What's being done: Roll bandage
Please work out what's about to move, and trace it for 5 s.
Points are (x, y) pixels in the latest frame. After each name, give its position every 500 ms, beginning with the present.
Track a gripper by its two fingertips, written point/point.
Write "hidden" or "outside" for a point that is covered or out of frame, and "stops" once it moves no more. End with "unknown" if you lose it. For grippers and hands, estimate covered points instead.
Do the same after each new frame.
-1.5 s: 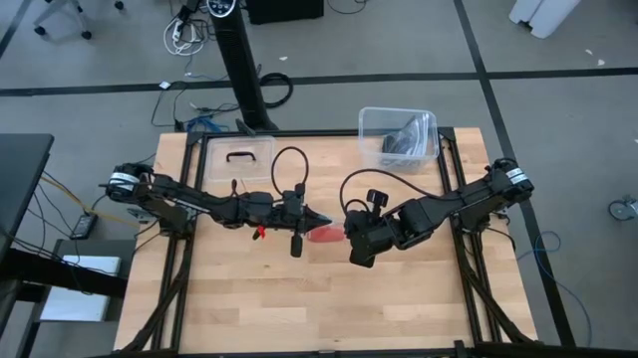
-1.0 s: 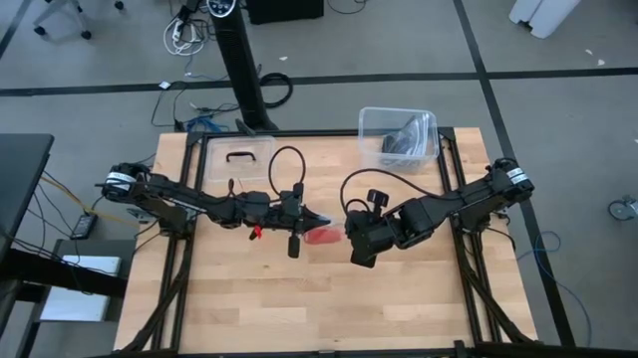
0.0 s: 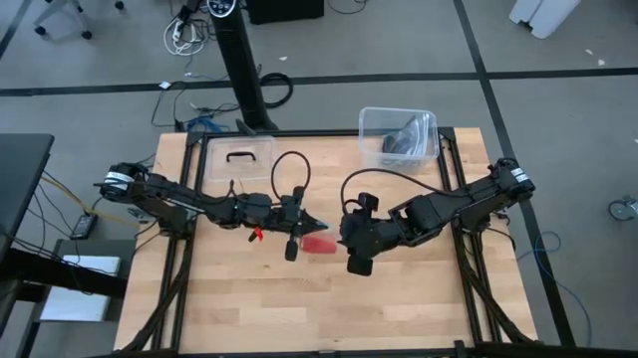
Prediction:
robot's right gripper: (339, 242)/(341, 227) (336, 235)/(338, 227) (342, 233)/(342, 233) (345, 233)/(345, 233) (345, 232)/(345, 232) (345, 234)/(346, 229) (358, 243)/(360, 230) (354, 242)/(355, 235) (358, 237)/(358, 236) (363, 239)/(363, 238) (367, 242)/(367, 239)

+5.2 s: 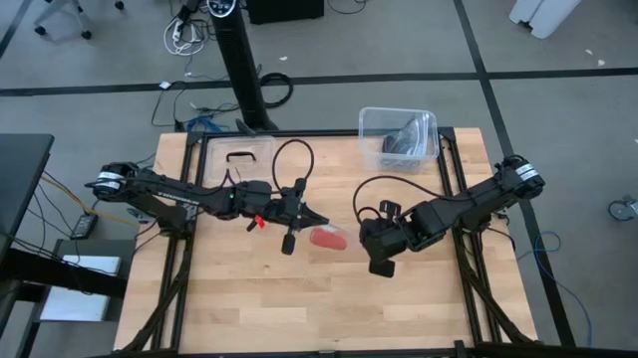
red bandage in clear bag: (329, 238) (333, 236) (337, 234) (341, 233) (365, 175) (384, 131) (384, 136) (384, 141) (380, 147) stops
robot's left gripper: (328, 221)/(328, 221) (327, 223)/(327, 223) (328, 222)/(328, 222) (319, 192)/(320, 196) (302, 176)/(305, 184) (298, 181)/(302, 189) (299, 185)/(302, 192) (299, 185)/(302, 193) (299, 185)/(302, 193) (299, 185)/(301, 193) (293, 190)/(295, 197)
robot's right gripper: (368, 244)/(370, 237) (359, 244)/(362, 225) (343, 233)/(343, 232) (353, 228)/(353, 228) (365, 171)/(365, 171) (388, 125)/(388, 125) (395, 130)/(395, 130) (391, 126)/(391, 126) (392, 135)/(392, 135) (390, 144)/(394, 143) (379, 147)/(382, 144)

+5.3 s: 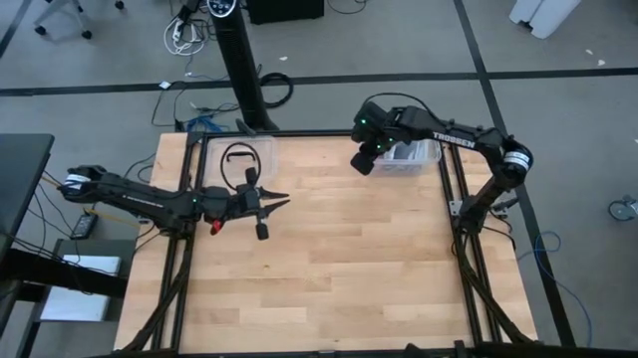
clear plastic box: (398, 144) (403, 143) (377, 152) (366, 157) stops
clear lid with black handle: (240, 159) (240, 159) (240, 159) (240, 159) (240, 159) (240, 159) (240, 159) (240, 159) (239, 159) (244, 156) (268, 139)
robot's left gripper: (289, 196)/(290, 200) (285, 197)/(286, 201) (278, 192)/(279, 197) (260, 188)/(260, 190) (253, 180)/(253, 180) (244, 168)/(244, 168) (250, 153)/(251, 155) (242, 148)/(243, 156) (246, 156)/(246, 159) (244, 157)/(244, 158) (269, 133)/(269, 134)
robot's right gripper: (362, 156)/(362, 155) (371, 144)/(371, 144) (344, 163)/(344, 163) (325, 172)/(325, 172) (349, 161)/(349, 161) (362, 182)/(362, 182) (363, 202)/(363, 202) (362, 207)/(362, 207) (362, 207)/(362, 207) (362, 207)/(362, 207) (384, 181)/(384, 181)

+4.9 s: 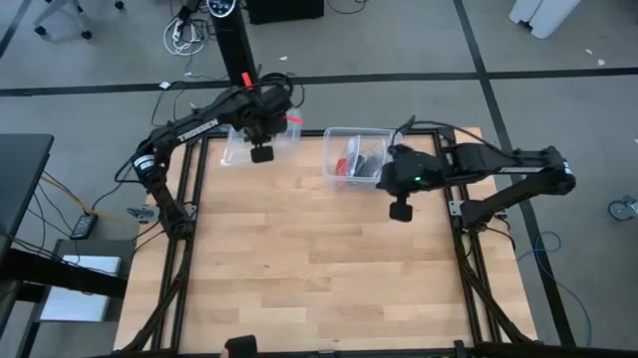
red bandage in clear bag: (345, 164) (345, 164) (333, 161) (327, 160) (328, 161) (328, 161) (336, 162) (338, 162) (334, 161) stops
clear plastic box: (364, 158) (363, 158) (351, 157) (345, 157) (346, 158) (347, 159) (356, 161) (358, 161) (353, 160) (348, 159) (347, 160)
clear lid with black handle: (261, 138) (293, 140) (301, 144) (309, 144) (317, 140) (328, 143) (340, 140) (343, 139) (343, 145) (343, 150) (343, 154)
robot's left gripper: (263, 137)/(263, 139) (291, 140)/(292, 141) (291, 143)/(291, 144) (300, 147)/(300, 149) (314, 139)/(314, 140) (325, 144)/(325, 145) (339, 136)/(339, 137) (339, 135)/(339, 137) (338, 143)/(338, 144) (346, 146)/(346, 148) (350, 151)/(350, 153)
robot's right gripper: (376, 189)/(376, 189) (417, 160)/(417, 160) (388, 161)/(388, 161) (379, 162)/(379, 162) (371, 157)/(372, 156) (363, 168)/(366, 159) (403, 152)/(406, 148) (395, 164)/(395, 164) (387, 164)/(388, 164) stops

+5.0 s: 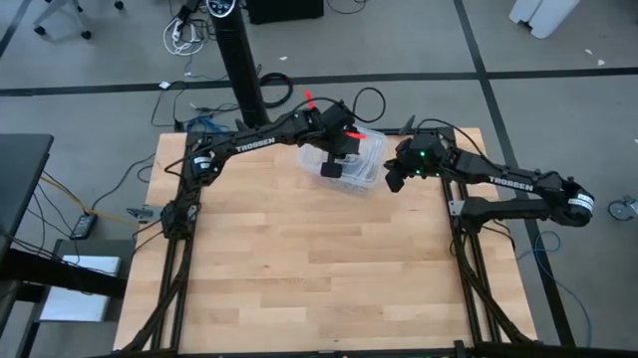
red bandage in clear bag: (331, 162) (331, 165) (329, 171) (329, 173) (329, 173) (328, 174) (326, 175) (324, 176) stops
clear plastic box: (347, 160) (348, 163) (349, 169) (350, 171) (350, 171) (349, 171) (347, 172) (345, 173) stops
clear lid with black handle: (343, 154) (346, 157) (349, 165) (351, 167) (351, 167) (350, 167) (348, 168) (346, 168) (343, 170) stops
robot's left gripper: (350, 151)/(350, 153) (355, 153)/(355, 155) (358, 157)/(358, 161) (360, 141)/(360, 150) (348, 148)/(348, 153) (347, 151)/(347, 154) (340, 157)/(339, 158) (331, 142)/(331, 142) (328, 143)/(328, 143) (330, 135)/(330, 135) (328, 161)/(328, 161)
robot's right gripper: (384, 166)/(385, 164) (389, 157)/(393, 151) (380, 164)/(381, 164) (384, 167)/(384, 167) (383, 168)/(383, 168) (382, 169)/(382, 169) (381, 169)/(381, 169) (377, 168)/(377, 168) (372, 168)/(372, 168) (378, 163)/(378, 163) (388, 181)/(388, 181)

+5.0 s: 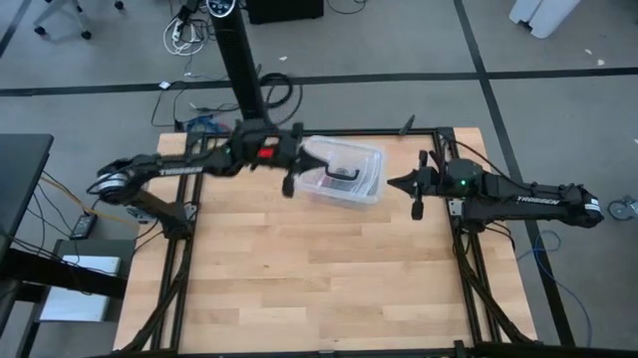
robot's left gripper: (328, 161)/(328, 161) (279, 190)/(279, 190) (269, 193)/(269, 193) (257, 199)/(257, 199) (258, 205)/(258, 205) (251, 208)/(251, 208) stops
robot's right gripper: (388, 181)/(388, 181) (396, 181)/(396, 181) (375, 172)/(375, 172) (380, 187)/(380, 187) (391, 206)/(391, 206) (399, 205)/(399, 205) stops

